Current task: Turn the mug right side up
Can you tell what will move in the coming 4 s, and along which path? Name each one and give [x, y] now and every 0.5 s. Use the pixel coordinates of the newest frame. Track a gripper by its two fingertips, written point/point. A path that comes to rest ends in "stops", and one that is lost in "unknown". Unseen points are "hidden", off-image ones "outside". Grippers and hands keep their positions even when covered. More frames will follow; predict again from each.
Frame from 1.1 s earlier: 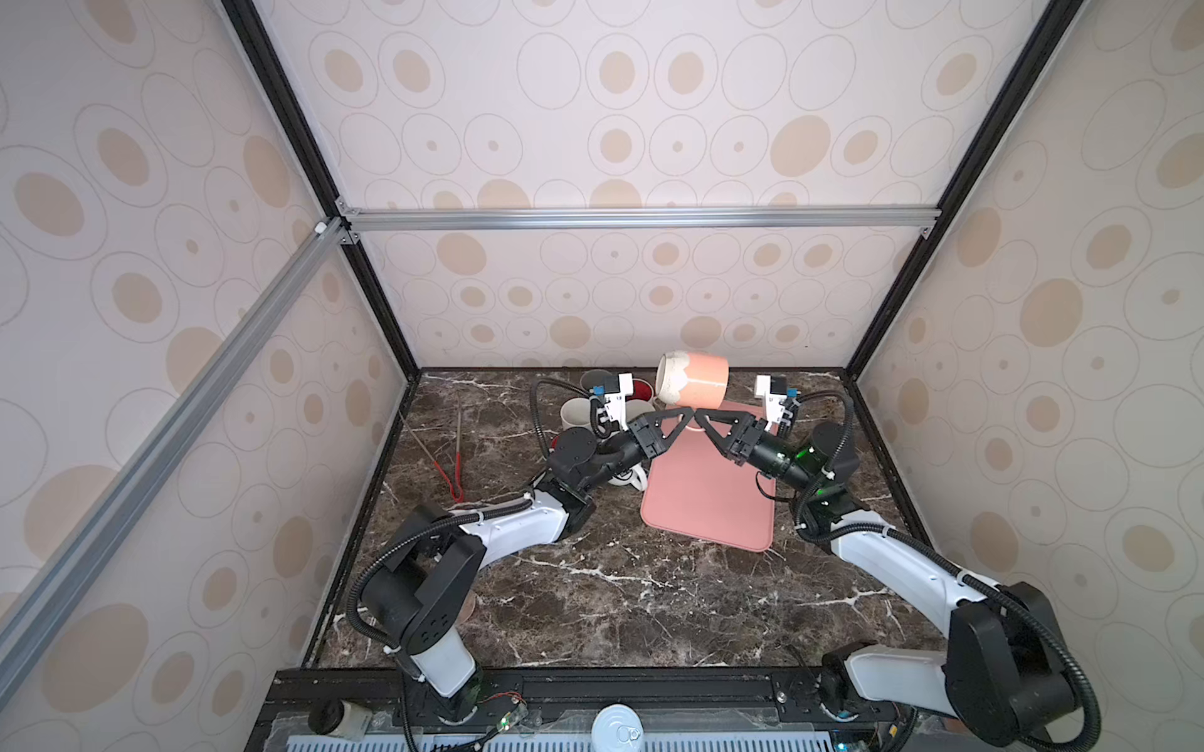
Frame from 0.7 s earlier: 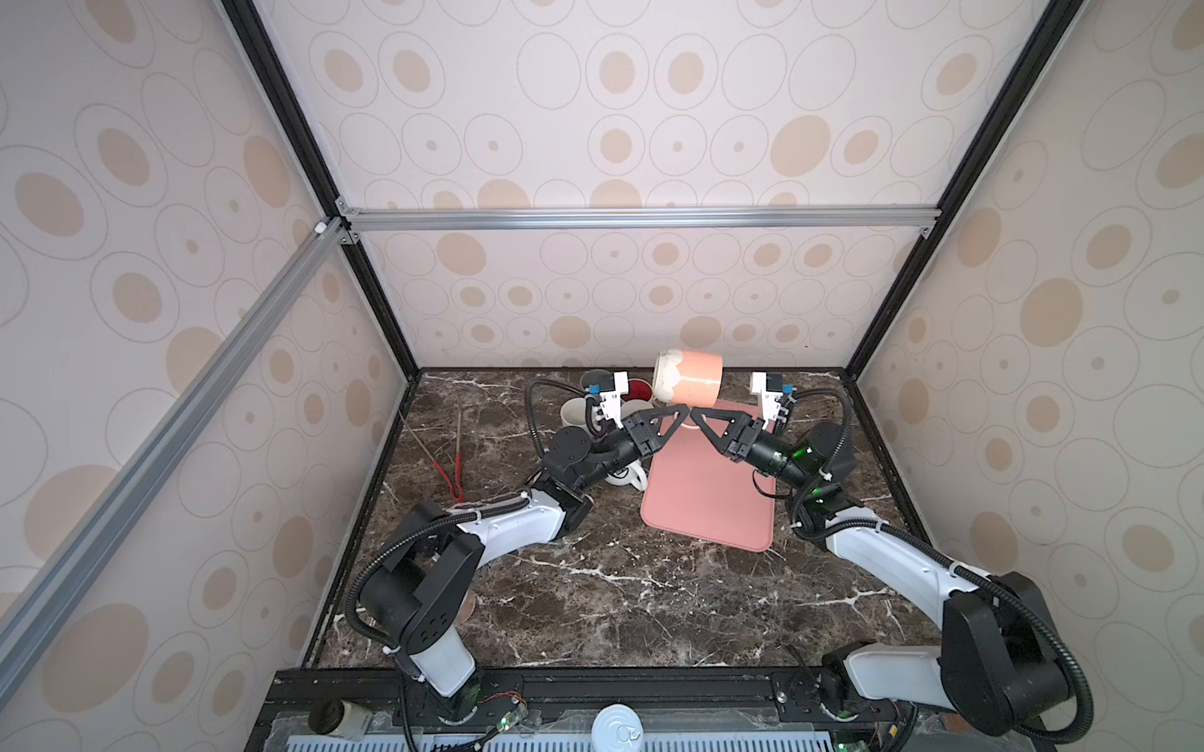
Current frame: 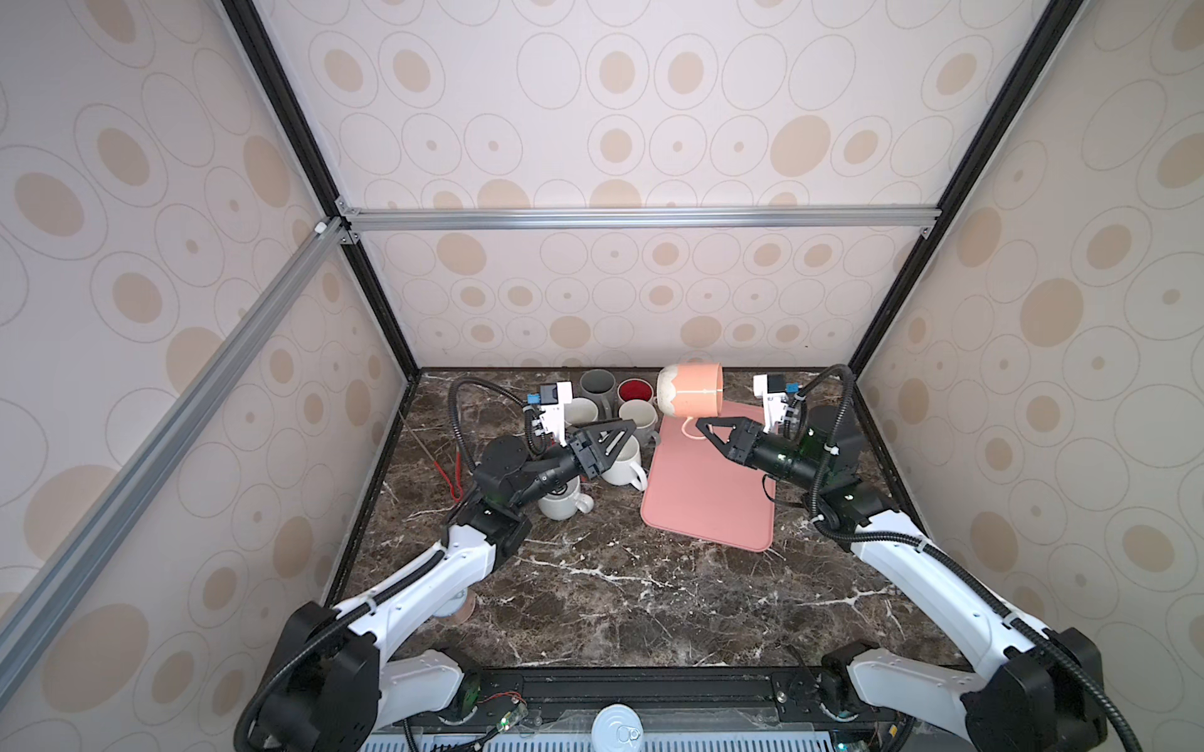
peach and cream mug: [690, 393] [645, 493] [619, 508] [613, 500] stops
robot's left gripper: [623, 422]/[634, 423] [508, 435]/[536, 431] [477, 460]/[508, 452] [468, 463]/[500, 454] [455, 467]/[498, 456] [428, 485]/[482, 472] [436, 507]/[488, 499] [446, 497]/[496, 492] [446, 481]/[495, 475]
robot's right gripper: [700, 423]/[702, 424] [659, 513]/[664, 510] [634, 524]/[639, 519] [626, 515]/[631, 511] [626, 504]/[646, 490] [715, 477]/[767, 462] [795, 500]/[849, 507] [788, 491]/[838, 497] [775, 472]/[822, 474]

